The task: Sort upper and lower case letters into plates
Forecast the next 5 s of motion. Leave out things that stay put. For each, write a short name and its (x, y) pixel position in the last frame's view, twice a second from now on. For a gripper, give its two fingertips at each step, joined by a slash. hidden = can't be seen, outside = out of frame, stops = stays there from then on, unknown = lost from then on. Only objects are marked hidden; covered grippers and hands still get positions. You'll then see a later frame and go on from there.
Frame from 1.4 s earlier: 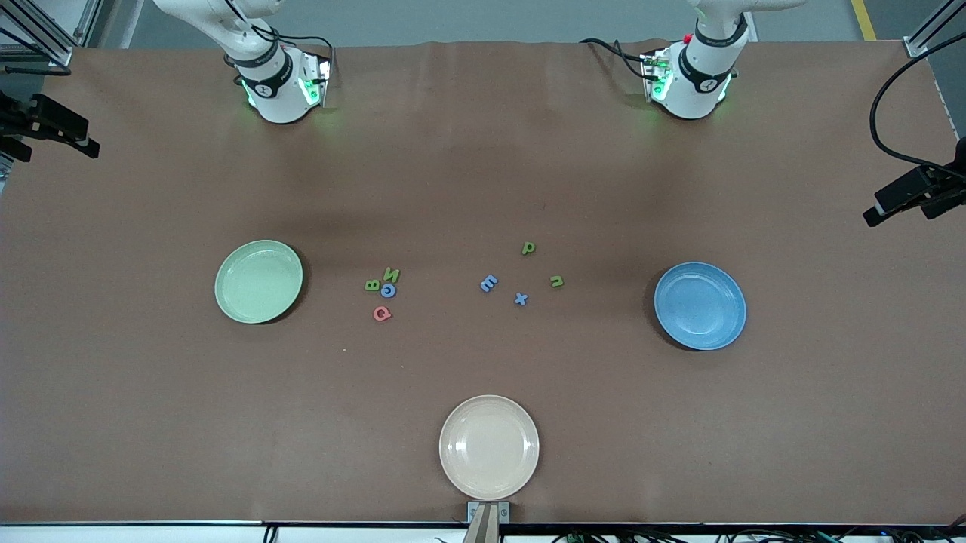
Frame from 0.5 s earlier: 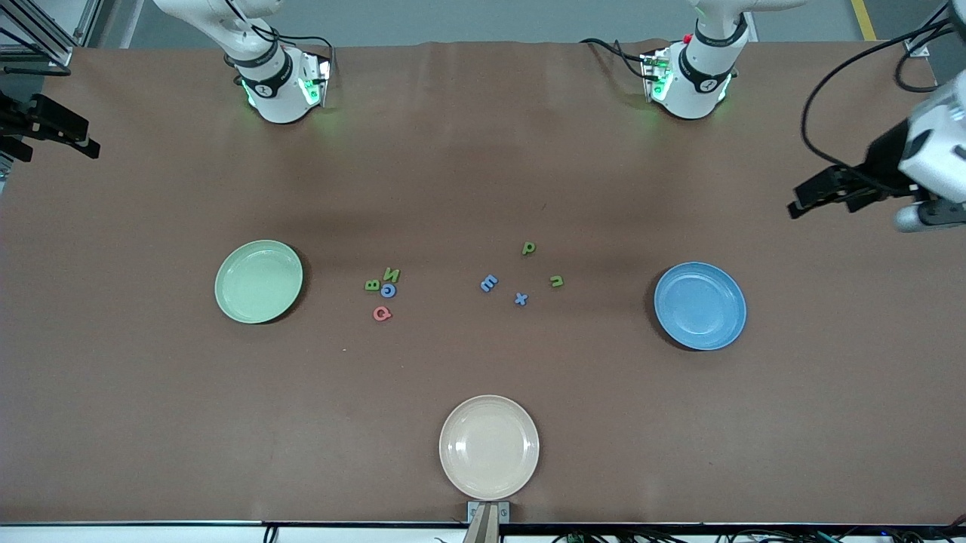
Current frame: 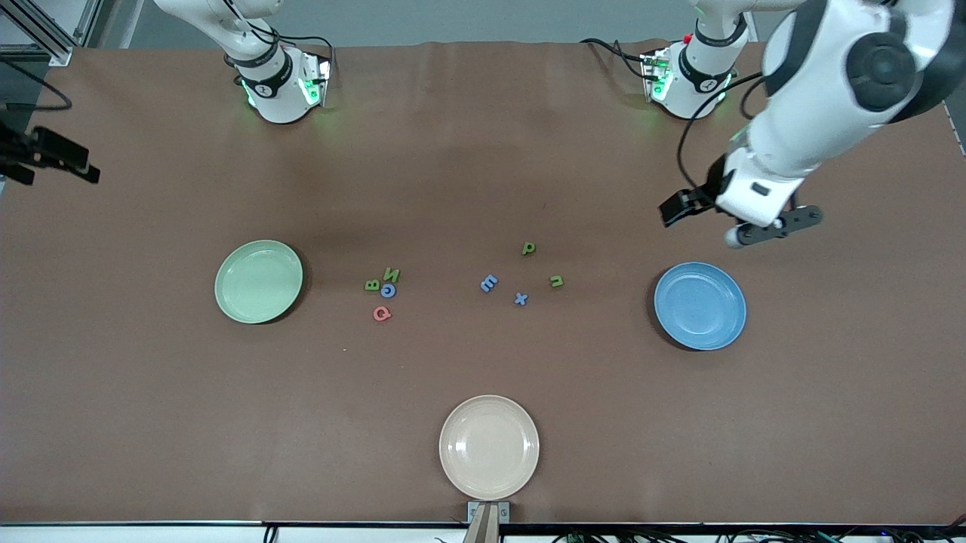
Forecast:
robot's left gripper: (664, 224)/(710, 211) (610, 266)/(647, 245) (550, 272)/(586, 257) (539, 275)/(574, 261) (536, 285)/(571, 271) (538, 289)/(568, 279) (542, 289)/(564, 281) (548, 287)/(558, 283) (564, 290)/(574, 286) (642, 304)/(654, 301) (702, 295)/(714, 294)
robot's right gripper: (37, 182)/(97, 179) (91, 266)/(142, 266) (220, 292)/(263, 304) (326, 307)/(364, 322) (360, 313)/(396, 328) (365, 311)/(398, 324) (371, 306)/(399, 317) (378, 310)/(393, 316) (345, 315)/(361, 321) (262, 301)/(279, 305) (248, 272)/(263, 276)

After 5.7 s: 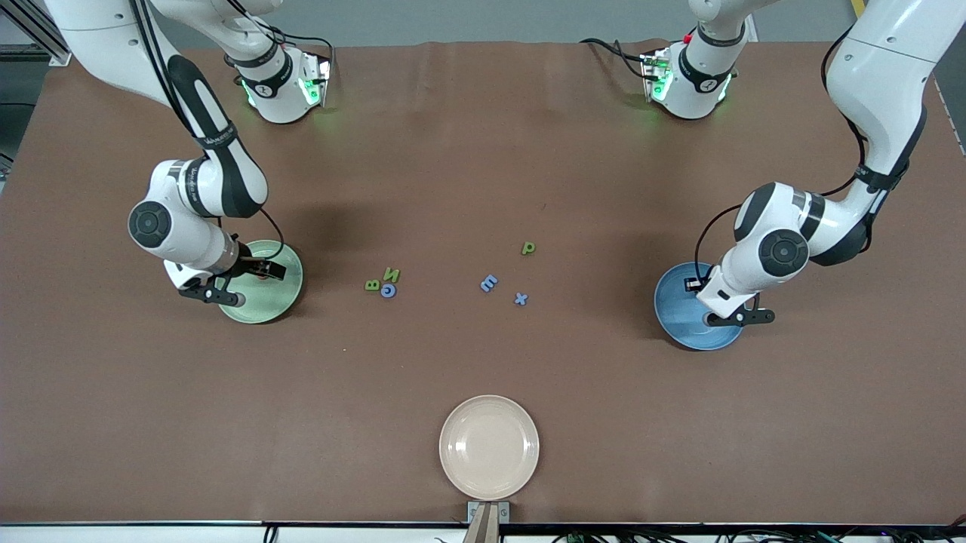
robot's left gripper: (698, 291)/(709, 290) (689, 293)/(717, 291) (660, 301)/(701, 295) (557, 291)/(595, 277) (518, 293)/(553, 278) (507, 301)/(542, 286) (502, 302)/(532, 290) (507, 304)/(529, 295) (511, 303)/(525, 297) (516, 303)/(528, 298) (571, 311)/(585, 306)
robot's right gripper: (246, 270)/(281, 276) (301, 281)/(338, 297) (338, 289)/(368, 311) (340, 284)/(357, 317) (356, 274)/(363, 309) (369, 275)/(374, 301) (371, 283)/(374, 295) (361, 288)/(364, 298) (277, 295)/(284, 304) (229, 285)/(237, 291) (231, 282)/(239, 288)

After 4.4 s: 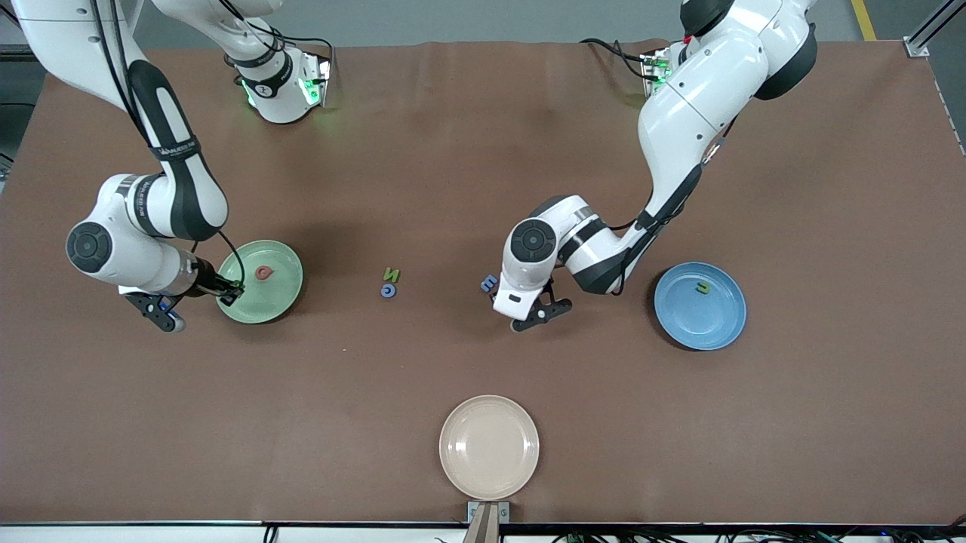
robot's left gripper: (512, 303)/(525, 297) (552, 311)/(566, 306) (636, 303)/(651, 298) (680, 297)/(694, 295) (675, 291)/(689, 290) (677, 291)/(691, 290) (661, 298)/(698, 296) (592, 275)/(633, 276) (527, 231)/(566, 238) (512, 232)/(549, 241) (516, 237)/(541, 243)
robot's right gripper: (232, 286)/(240, 293) (231, 283)/(240, 289) (234, 278)/(247, 287) (222, 274)/(253, 294) (303, 281)/(338, 299) (365, 283)/(399, 296) (375, 289)/(406, 300) (383, 294)/(402, 301) (386, 295)/(401, 300) (352, 298)/(367, 303) (247, 301)/(263, 303)

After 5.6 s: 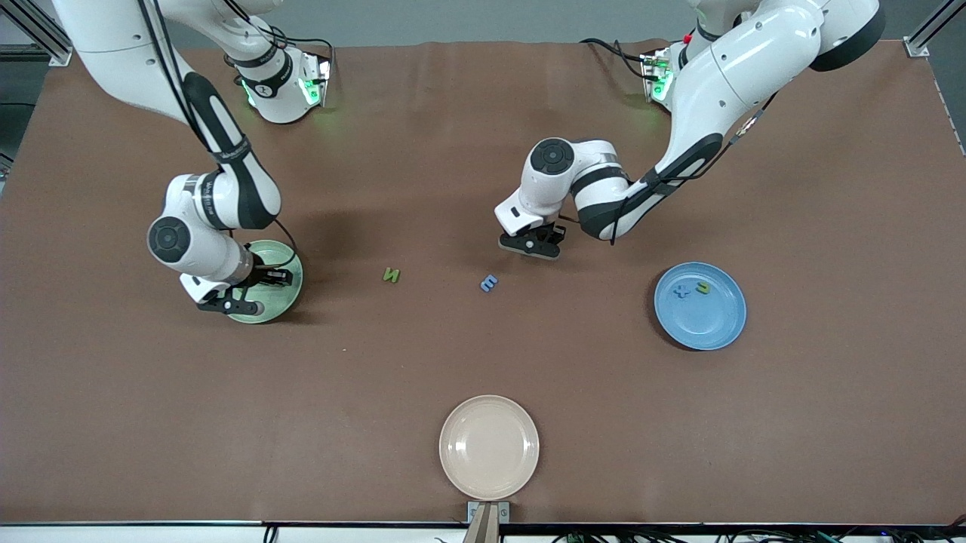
robot's left gripper: (518, 242)/(538, 246) (523, 244)/(533, 247) (533, 255)/(544, 257) (602, 275)/(614, 277) (682, 299)/(695, 301) (704, 310)/(716, 312) (699, 309)/(715, 312) (655, 301)/(697, 304) (565, 277)/(601, 260) (519, 283)/(545, 254) (492, 288)/(516, 259)
robot's right gripper: (270, 281)/(285, 283) (280, 278)/(295, 279) (270, 276)/(290, 278) (255, 276)/(294, 285) (345, 265)/(382, 279) (375, 271)/(410, 282) (378, 271)/(412, 281) (384, 271)/(403, 277) (384, 273)/(396, 276) (304, 291)/(318, 294) (239, 305)/(252, 306)

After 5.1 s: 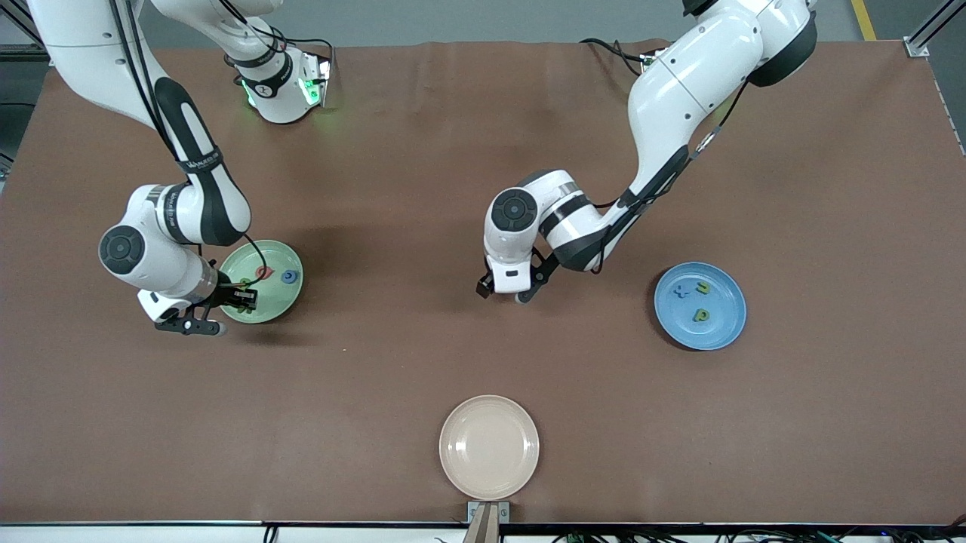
robot's left gripper: (490, 290)/(513, 261) (480, 298)/(504, 270) (479, 298)/(499, 274) (479, 295)/(494, 277) (479, 292)/(489, 280) (492, 303)/(502, 290) (566, 317)/(578, 304) (660, 314)/(676, 304) (695, 304)/(710, 296) (707, 302)/(723, 296) (703, 308)/(728, 299)
robot's right gripper: (239, 305)/(253, 306) (250, 296)/(264, 297) (226, 303)/(264, 305) (153, 310)/(200, 310) (70, 299)/(126, 300) (66, 299)/(122, 300) (77, 303)/(134, 302) (77, 291)/(134, 290) (64, 249)/(123, 249) (39, 194)/(101, 194) (19, 167)/(85, 167)

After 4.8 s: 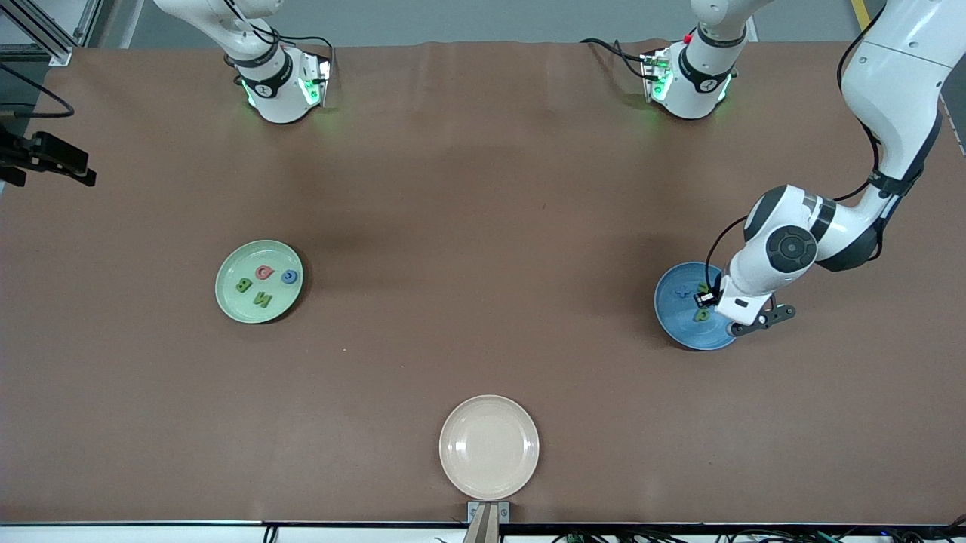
robot's left gripper: (705, 304)/(721, 298) (707, 317)/(745, 303) (741, 307)/(784, 289) (778, 282)/(825, 267) (813, 266)/(860, 250) (836, 255)/(885, 238) (841, 247)/(894, 231) (848, 221)/(907, 211) (863, 217)/(922, 205) stops
robot's right gripper: (28, 180)/(92, 180) (27, 161)/(90, 159) (23, 168)/(88, 165) (22, 170)/(88, 167) (26, 167)/(91, 163) (27, 164)/(92, 160) (17, 147)/(81, 144) (18, 153)/(83, 149) stops

